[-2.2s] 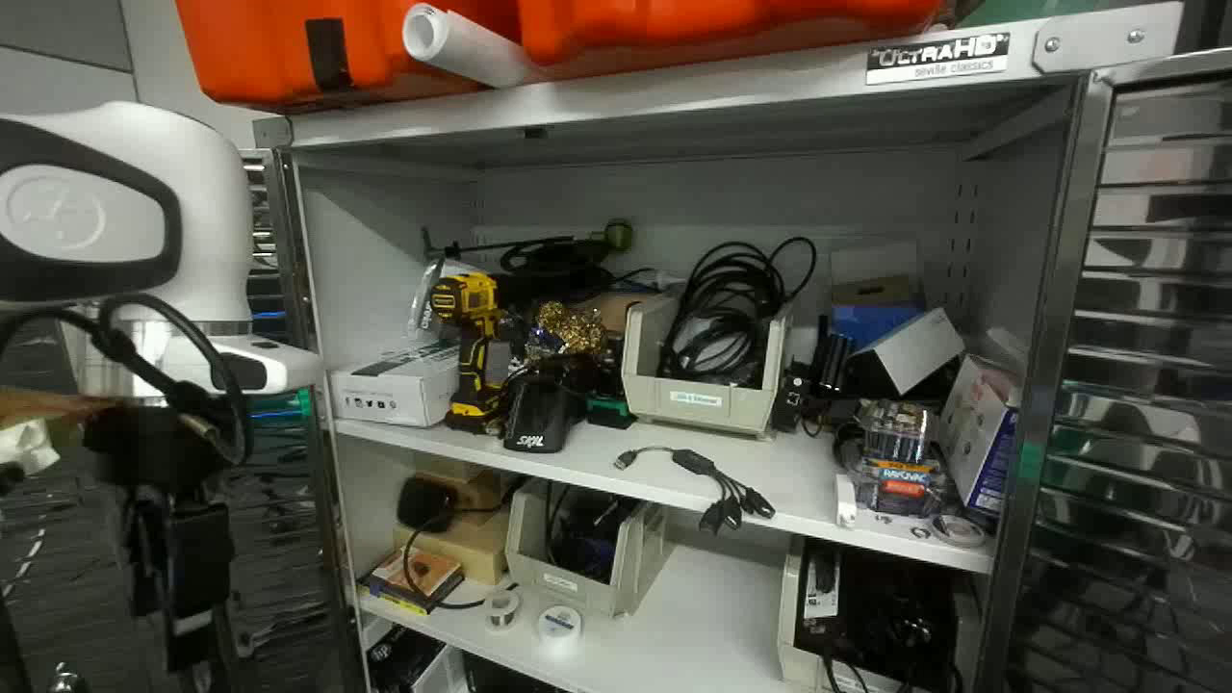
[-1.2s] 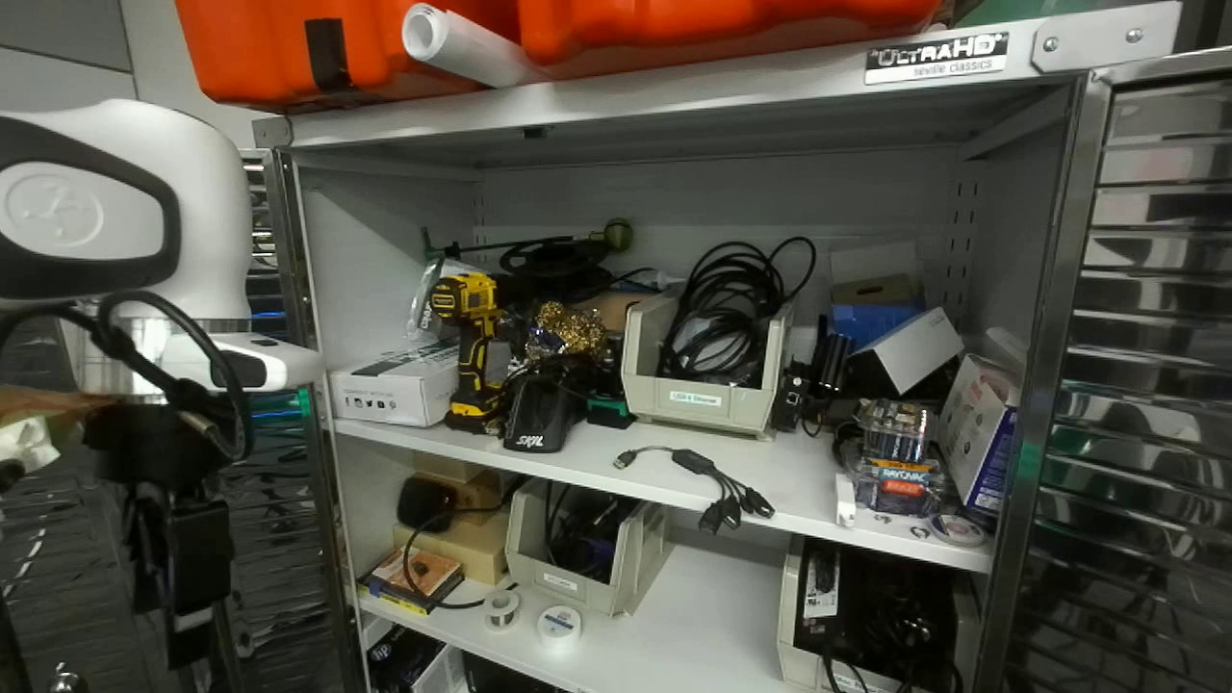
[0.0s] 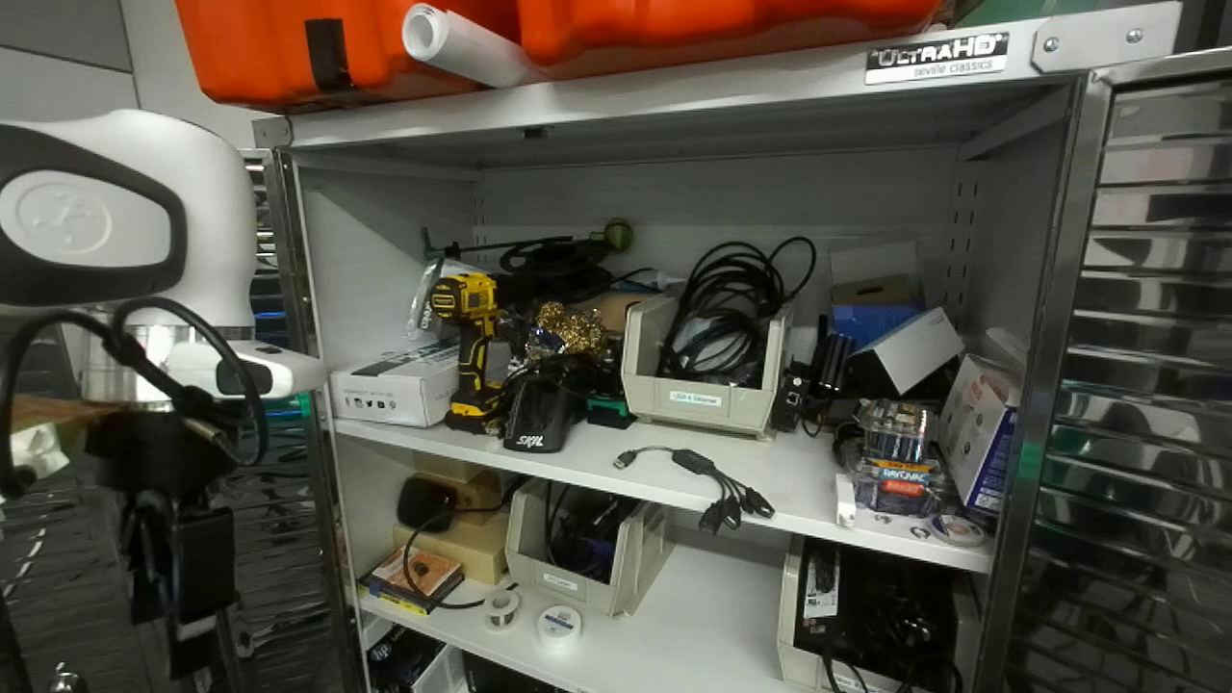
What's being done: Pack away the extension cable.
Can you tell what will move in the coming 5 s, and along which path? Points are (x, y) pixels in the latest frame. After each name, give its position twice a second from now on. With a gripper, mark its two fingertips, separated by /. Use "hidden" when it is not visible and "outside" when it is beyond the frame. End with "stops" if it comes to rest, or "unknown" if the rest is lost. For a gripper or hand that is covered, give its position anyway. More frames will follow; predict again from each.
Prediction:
gripper: (198, 663)/(159, 617) (287, 641)/(207, 613) (471, 604)/(366, 606) (591, 505)/(506, 520) (642, 440)/(569, 465) (669, 449)/(601, 470) (686, 434)/(623, 452) (715, 424)/(652, 439) (729, 448)/(665, 461) (723, 459)/(660, 470) (708, 466)/(672, 471)

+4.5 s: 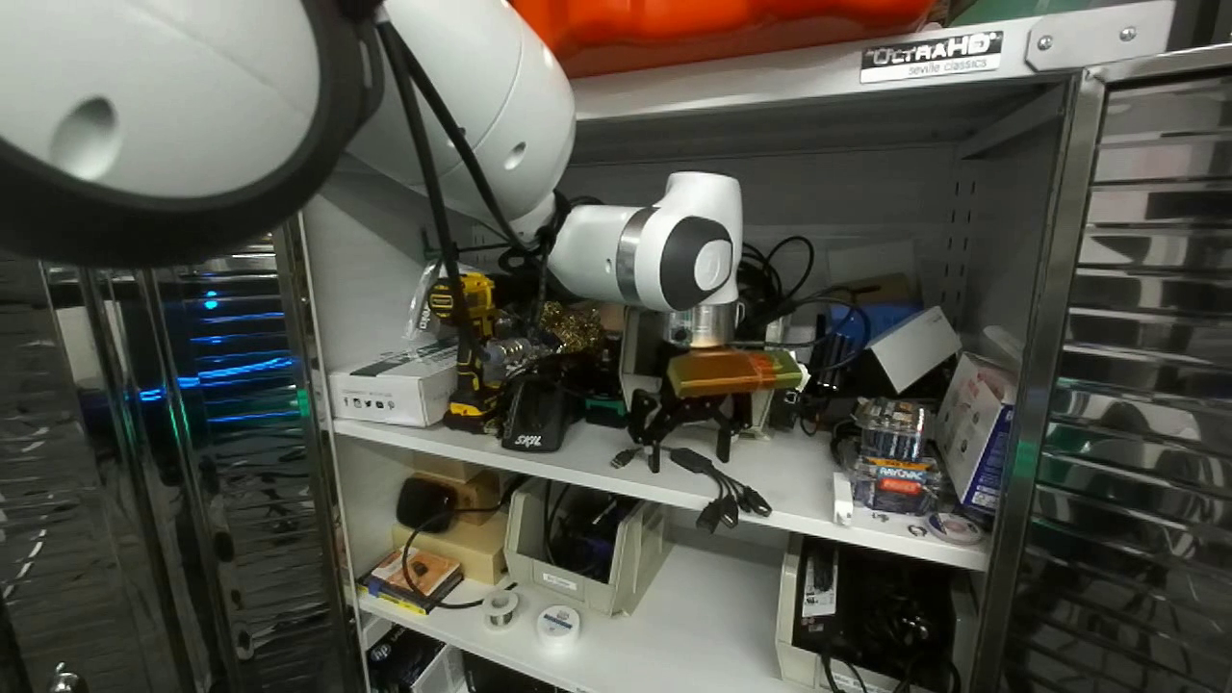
black USB splitter cable: (701, 483) (691, 486) (679, 474) (667, 457) (658, 436) (674, 382) (688, 345) (696, 354) (705, 362) (705, 337) (711, 331)
gripper: (723, 460)/(659, 470) (708, 466)/(674, 471) (705, 470)/(681, 474) (683, 440)/(660, 445) (678, 406)/(656, 416) (672, 346)/(653, 364) (708, 279)/(689, 303) (742, 276)/(721, 297) (723, 321)/(704, 334) (717, 292)/(701, 300) (722, 277)/(706, 285)

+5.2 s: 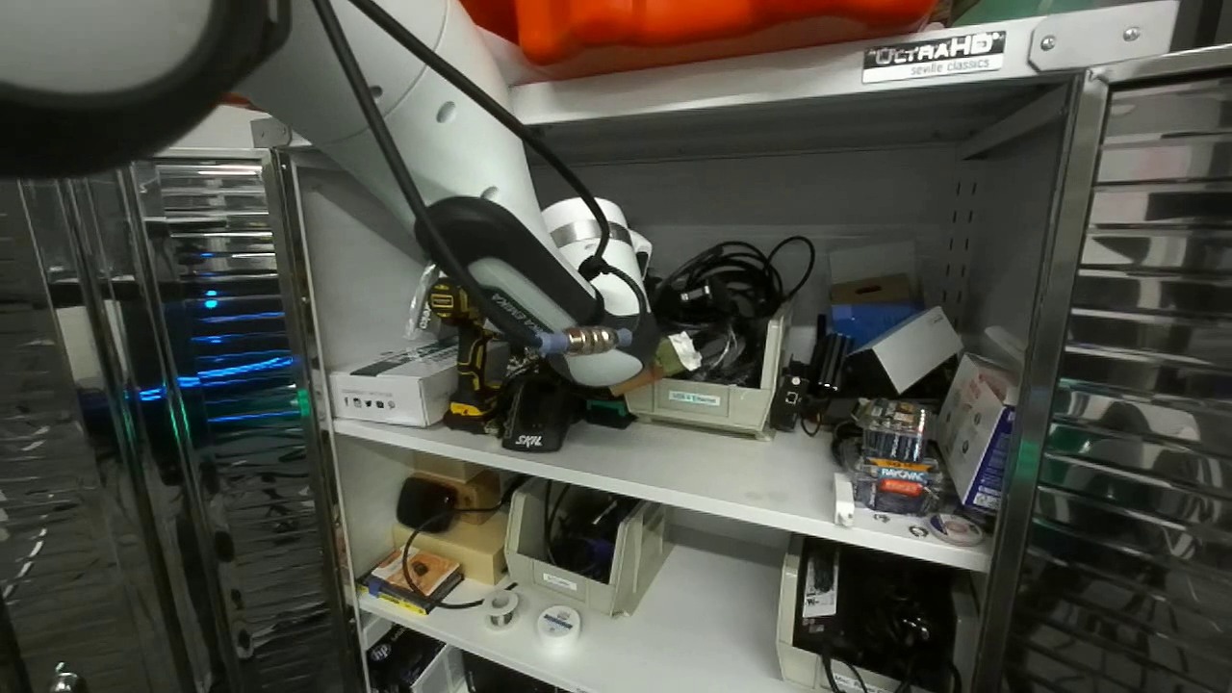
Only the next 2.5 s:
gripper: (733, 306)/(717, 314) (749, 334)/(716, 352) (730, 296)/(687, 319) (706, 305)/(660, 332) (669, 389)/(607, 414) (531, 515)/(443, 518)

